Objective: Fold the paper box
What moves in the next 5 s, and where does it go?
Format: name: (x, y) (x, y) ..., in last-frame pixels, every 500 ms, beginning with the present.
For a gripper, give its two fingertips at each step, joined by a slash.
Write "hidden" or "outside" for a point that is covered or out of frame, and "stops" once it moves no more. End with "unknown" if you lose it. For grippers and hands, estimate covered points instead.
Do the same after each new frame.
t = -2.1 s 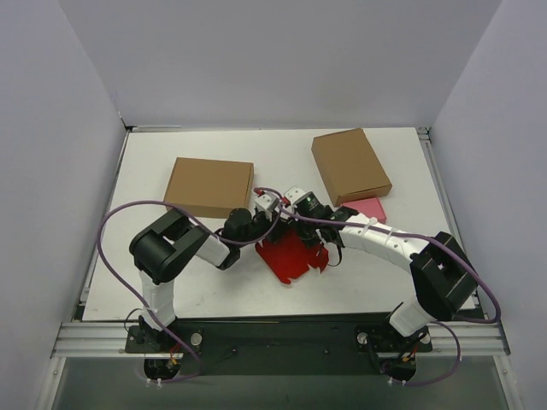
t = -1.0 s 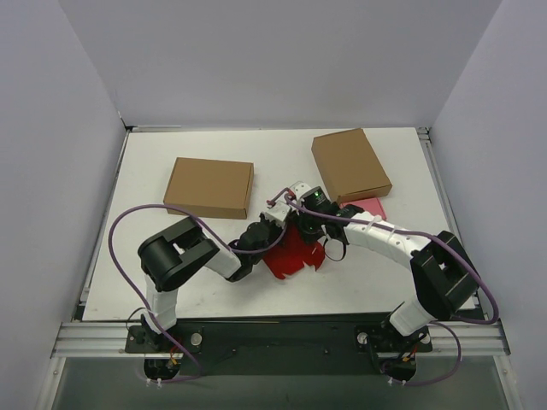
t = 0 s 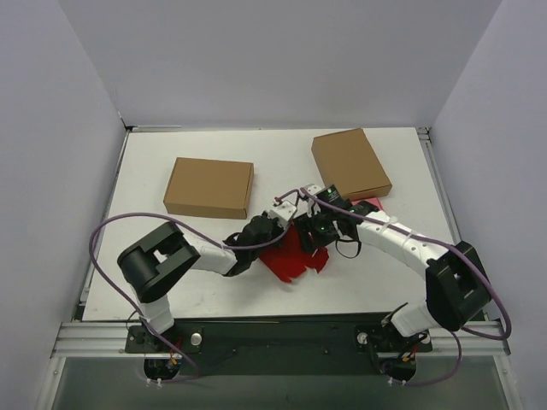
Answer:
red paper box: (292, 249) (285, 256) (280, 256) (277, 250) (276, 248) (274, 248) (273, 247) (272, 247) (273, 244) stops
left gripper: (279, 243)/(283, 239) (266, 247)/(270, 243) (259, 246)/(263, 242) (256, 240)/(260, 237) (254, 239)/(259, 236) (253, 239)/(257, 236) (253, 238)/(257, 235) (253, 237)/(257, 233) stops
right gripper: (303, 249)/(315, 251) (308, 226)/(324, 232) (305, 220)/(322, 228) (297, 225)/(312, 234) (290, 228)/(305, 236) (292, 230)/(307, 238) (291, 231)/(306, 239) (285, 231)/(301, 238) (287, 229)/(303, 233) (294, 230)/(307, 229) (295, 231)/(301, 229)

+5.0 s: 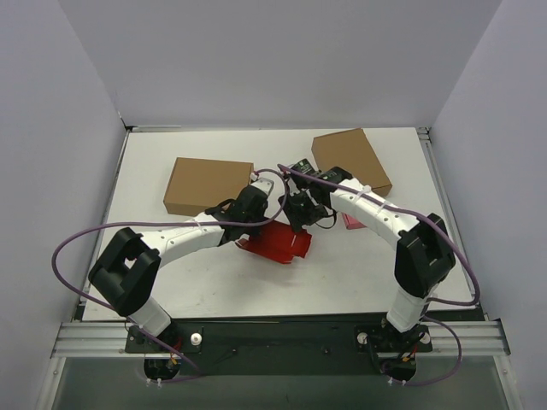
right gripper: (295, 231)/(301, 229) (296, 231)/(300, 230) (297, 232)/(302, 231) (299, 235)/(303, 233) (298, 230)/(303, 229) (298, 230)/(307, 228) (306, 228)/(319, 226) (309, 228)/(318, 226) (304, 234)/(309, 231) (308, 229)/(315, 227) (304, 235)/(309, 233)

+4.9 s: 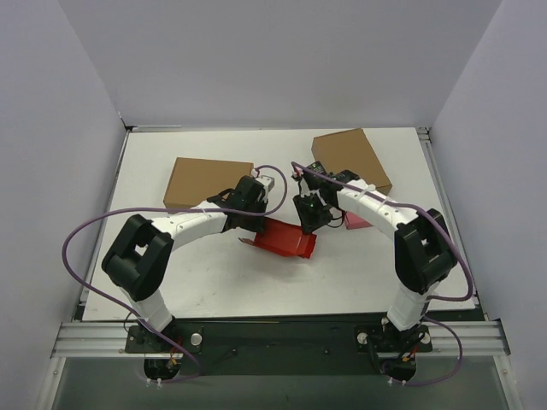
red paper box: (282, 237) (279, 238) (280, 236) (280, 234) (283, 223) (281, 203) (284, 195) (284, 200) (281, 207) (280, 212) (280, 213)
left gripper: (259, 230)/(263, 228) (257, 231)/(262, 229) (256, 231)/(260, 229) (256, 229)/(260, 227) (257, 220)/(261, 218) (257, 202)/(262, 200) (259, 194)/(263, 192) (259, 199)/(263, 197) (261, 203)/(265, 200) (261, 206)/(265, 204) (262, 208)/(267, 206)
right gripper: (304, 234)/(309, 232) (303, 237)/(307, 235) (297, 232)/(303, 230) (290, 227)/(305, 226) (289, 215)/(306, 216) (292, 209)/(306, 214) (312, 194)/(325, 201) (323, 195)/(335, 202) (314, 200)/(321, 206) (312, 204)/(319, 210) (309, 206)/(319, 211)

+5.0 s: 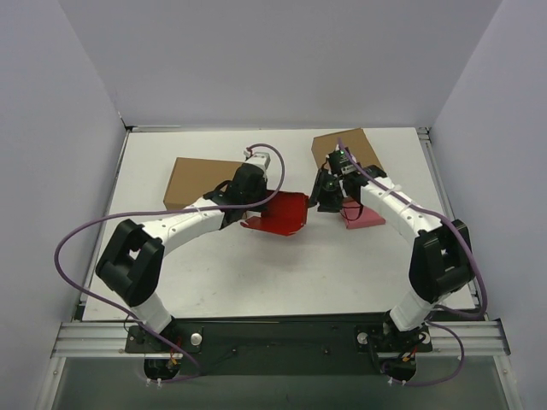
red paper box: (279, 213) (279, 214) (279, 210) (277, 210) (276, 212) (275, 215) (276, 217) (280, 220) (286, 223) (290, 217) (293, 216)
right gripper: (309, 206)/(319, 211) (305, 209)/(315, 214) (314, 209)/(323, 214) (305, 204)/(312, 209) (297, 205)/(305, 210) (293, 210)/(302, 213) (294, 214)/(302, 216) (299, 218)/(305, 219) (305, 220)/(310, 220) (306, 211)/(311, 211) (308, 210)/(313, 210)

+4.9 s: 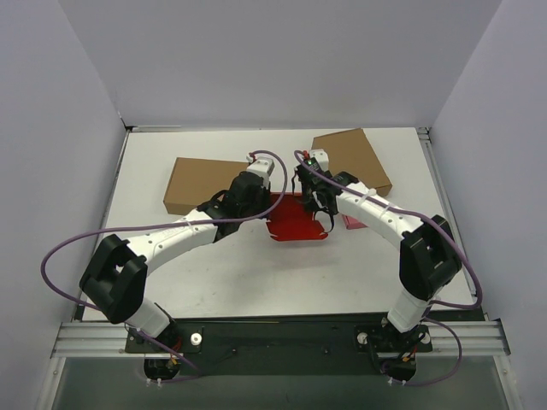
red paper box: (293, 216) (290, 218) (283, 222) (283, 222) (284, 216) (284, 212) (284, 210) (282, 209) (283, 211) (285, 214) (287, 217)
right gripper: (308, 210)/(313, 210) (307, 214)/(316, 213) (305, 219)/(321, 220) (309, 217)/(322, 221) (310, 212)/(314, 220) (313, 207)/(321, 216) (312, 203)/(320, 212) (304, 199)/(310, 207) (303, 202)/(309, 208) (306, 208)/(311, 211) (308, 213)/(313, 214)

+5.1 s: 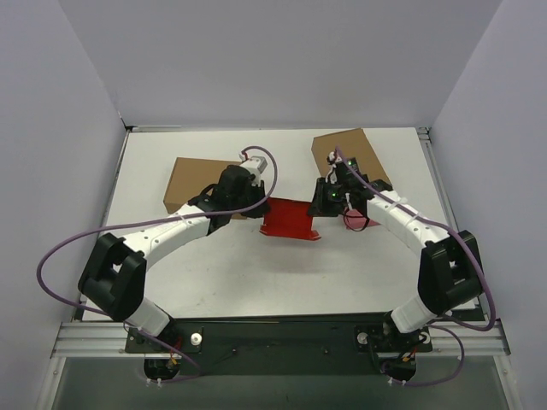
red paper box: (288, 218) (292, 216) (297, 213) (300, 212) (300, 211) (296, 208) (295, 209) (294, 219) (294, 221) (292, 223) (290, 225)
left gripper: (266, 211)/(270, 208) (268, 208)/(272, 206) (271, 206)/(276, 203) (274, 205)/(279, 203) (274, 204)/(278, 202) (272, 203)/(277, 200) (274, 203)/(278, 200) (274, 210)/(278, 208) stops
right gripper: (309, 214)/(314, 215) (311, 211)/(315, 211) (312, 206)/(317, 206) (313, 206)/(318, 206) (314, 205)/(319, 205) (311, 204)/(319, 204) (305, 204)/(322, 204) (310, 208)/(325, 207) (311, 220)/(323, 216) (307, 222)/(318, 219) (304, 223)/(313, 223)

